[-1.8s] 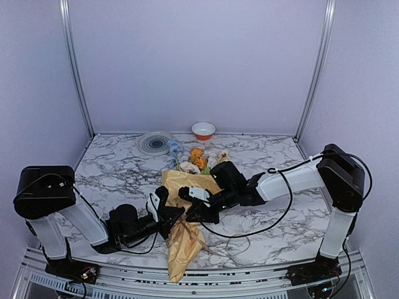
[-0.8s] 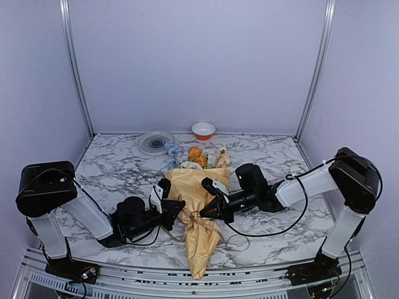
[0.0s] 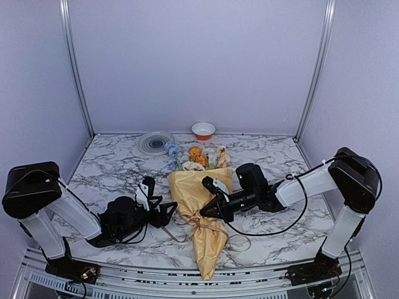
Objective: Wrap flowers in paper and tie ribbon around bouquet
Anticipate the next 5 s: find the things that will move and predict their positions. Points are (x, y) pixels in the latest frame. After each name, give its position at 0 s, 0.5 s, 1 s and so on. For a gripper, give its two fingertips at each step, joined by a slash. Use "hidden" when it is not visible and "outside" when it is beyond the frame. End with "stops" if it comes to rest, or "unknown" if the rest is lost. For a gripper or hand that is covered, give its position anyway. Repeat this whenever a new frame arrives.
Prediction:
robot's left gripper: (163, 198)/(177, 204) (199, 211)/(202, 223) (203, 229)/(203, 231) (200, 222)/(200, 222) (194, 215)/(195, 216) (195, 212)/(195, 212) stops
robot's right gripper: (201, 213)/(201, 213) (201, 213)/(201, 213) (201, 213)/(201, 213) (201, 214)/(201, 214) (201, 214)/(201, 214) (201, 215)/(202, 211) (200, 198)/(201, 196) (200, 205)/(201, 204) (198, 200)/(199, 199) (197, 209)/(198, 208) (197, 212)/(197, 210)

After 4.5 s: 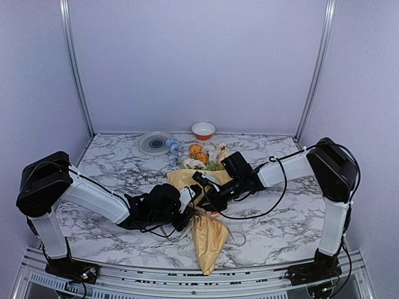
robot's left gripper: (193, 211)/(194, 212) (192, 210)/(193, 211) (194, 211)/(194, 211) (194, 212)/(194, 212) (189, 210)/(192, 214) (189, 210)/(192, 213) (192, 208)/(193, 209) (194, 208)/(194, 208) (192, 208)/(193, 209) (189, 207)/(192, 210) (179, 203)/(186, 212)

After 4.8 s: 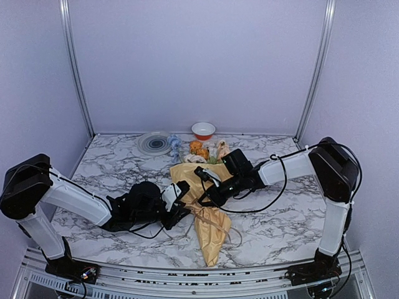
robot's left gripper: (185, 206)/(190, 212) (171, 204)/(180, 215) (197, 214)/(199, 223) (201, 215)/(201, 219) (201, 214)/(201, 214) (202, 214)/(204, 220) (208, 216)/(209, 218) (203, 217)/(203, 217) (194, 209)/(194, 209) (196, 204)/(196, 204) (197, 204)/(197, 204)

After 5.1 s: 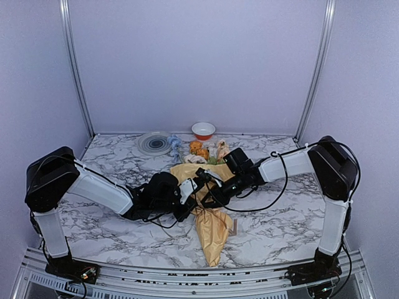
robot's left gripper: (197, 204)/(197, 204) (198, 204)/(198, 204) (197, 203)/(198, 204) (189, 200)/(193, 205) (190, 190)/(196, 201) (200, 198)/(200, 198) (195, 202)/(195, 203) (173, 201)/(182, 216) (175, 204)/(182, 216) (182, 213)/(182, 213) (180, 213)/(180, 213)
robot's right gripper: (201, 206)/(202, 204) (200, 206)/(201, 204) (201, 205)/(201, 205) (201, 204)/(201, 204) (201, 201)/(201, 201) (202, 201)/(202, 201) (204, 201)/(204, 201) (204, 198)/(204, 198) (204, 198)/(204, 198) (205, 196)/(205, 196) (216, 199)/(216, 199)

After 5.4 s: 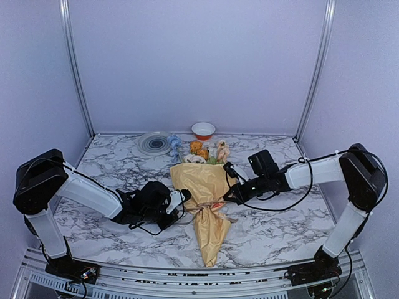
robot's right gripper: (224, 198)/(224, 198) (231, 210)/(231, 210) (241, 208)/(241, 208) (242, 209)/(242, 209) (242, 209)/(242, 209) (239, 209)/(242, 208) (221, 189)/(225, 185) (203, 202)/(207, 194) (207, 199)/(210, 194) (208, 201)/(208, 201) (199, 194)/(199, 194)

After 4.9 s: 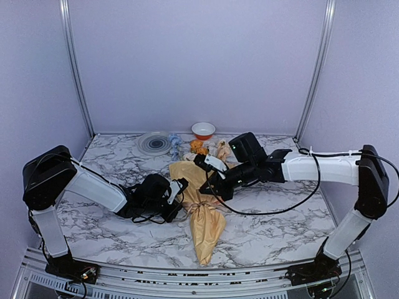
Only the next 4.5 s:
tan ribbon: (199, 207) (197, 211) (194, 213) (194, 213) (193, 213) stops
robot's left gripper: (181, 208)/(181, 208) (181, 208)/(181, 208) (181, 208)/(181, 208) (181, 208)/(181, 208) (181, 208)/(181, 208) (177, 208)/(177, 208) (174, 207)/(174, 207) (174, 207)/(175, 207) (156, 193)/(174, 206) (99, 172)/(123, 173)
robot's right gripper: (200, 192)/(200, 192) (200, 219)/(203, 206) (231, 188)/(245, 176) (225, 207)/(232, 202) (222, 213)/(224, 212) (224, 217)/(224, 217) (228, 221)/(228, 221) (228, 223)/(229, 223) (245, 181)/(258, 176) (291, 151)/(309, 154)

